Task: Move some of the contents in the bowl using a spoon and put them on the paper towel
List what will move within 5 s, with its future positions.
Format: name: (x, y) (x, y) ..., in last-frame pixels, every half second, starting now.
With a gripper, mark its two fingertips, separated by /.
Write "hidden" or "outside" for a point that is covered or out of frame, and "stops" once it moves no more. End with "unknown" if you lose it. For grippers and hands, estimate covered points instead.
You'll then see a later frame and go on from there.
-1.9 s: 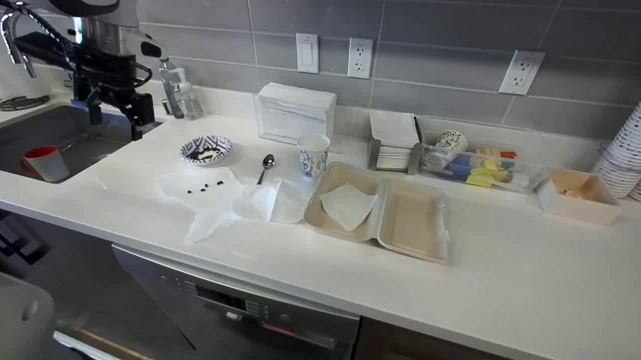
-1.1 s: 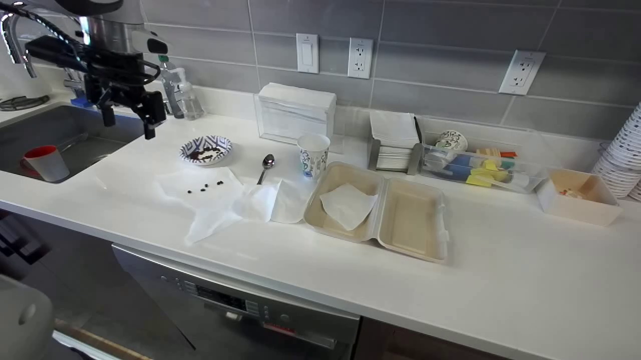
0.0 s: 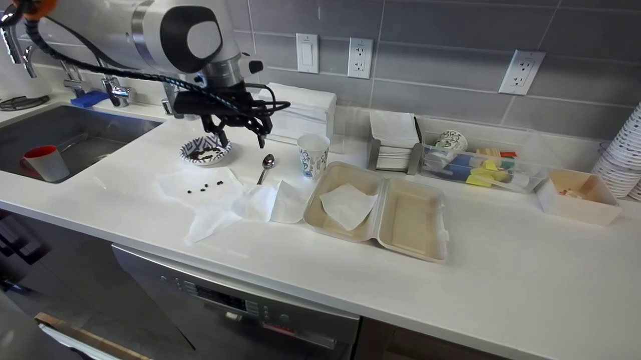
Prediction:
gripper: (262, 147)/(228, 146) (270, 171)/(238, 171) (272, 174)/(240, 174) (277, 172)/(246, 172) (272, 171)/(243, 169) (269, 172)/(251, 171) (268, 173)/(259, 173) (267, 174)/(257, 175) (266, 173)/(258, 173) (263, 172)/(261, 172) (268, 159)/(265, 160)

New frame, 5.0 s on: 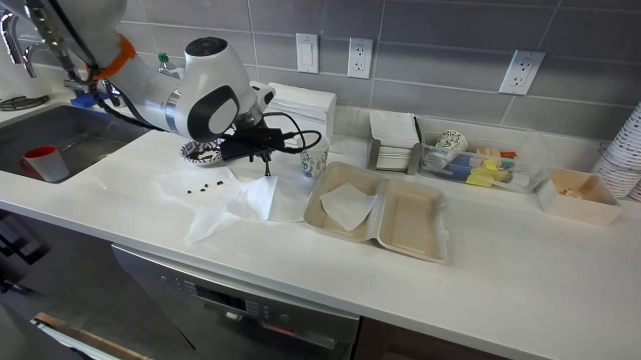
metal spoon: (265, 158) (246, 136) (236, 130) (224, 132) (214, 138) (212, 144) (211, 148) (206, 148) (200, 147) stops
dark beans: (204, 155) (204, 155) (204, 155) (204, 155) (204, 155) (204, 155) (204, 155) (200, 155) (193, 154) stops
gripper: (268, 159)/(265, 160) (251, 139)/(249, 140) (240, 135)/(238, 137) (233, 135)/(231, 137) (219, 142)/(217, 144) (221, 145)/(219, 147) (220, 148)/(218, 150) (215, 148)/(214, 150) (207, 147)/(206, 149) (204, 147)/(203, 149) (201, 147)/(200, 149)

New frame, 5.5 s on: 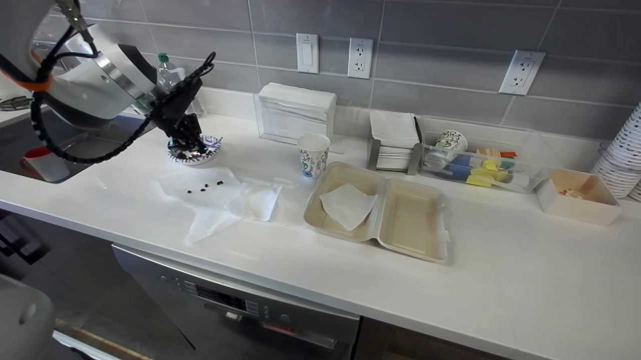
metal spoon: (201, 147) (202, 147) (198, 147) (194, 149) (191, 149) (192, 149) (192, 148) (191, 145) (199, 134) (208, 146) (208, 173)
gripper: (205, 150)/(204, 152) (206, 150)/(205, 152) (202, 150)/(201, 152) (197, 151)/(196, 153) (195, 152)/(193, 154) (195, 152)/(193, 154) (195, 149)/(193, 151) (195, 141)/(193, 142) (203, 133)/(200, 134) (212, 150)/(209, 151) (211, 177)/(208, 178)

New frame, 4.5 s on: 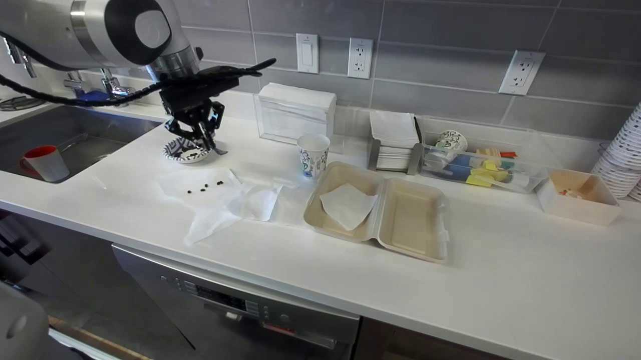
metal spoon: (208, 144) (208, 171) (215, 174) (222, 175) (227, 175) (225, 173) (223, 170) (228, 165) (239, 154) (246, 146) (237, 149)
gripper: (212, 147)/(209, 149) (211, 176)/(207, 178) (219, 178)/(216, 180) (226, 181)/(224, 183) (229, 177)/(227, 180) (225, 177)/(223, 179) (225, 172)/(223, 174) (229, 167)/(227, 169) (244, 155)/(241, 157) (249, 145)/(246, 146) (235, 143)/(232, 143)

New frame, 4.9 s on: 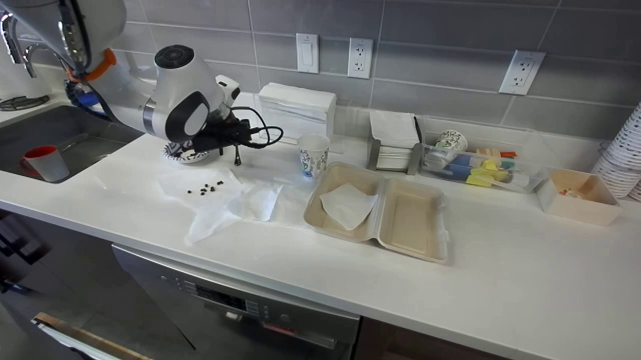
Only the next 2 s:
gripper: (237, 143)/(235, 144) (239, 145)/(236, 146) (245, 150)/(243, 151) (251, 154)/(235, 156) (231, 139)/(200, 144)

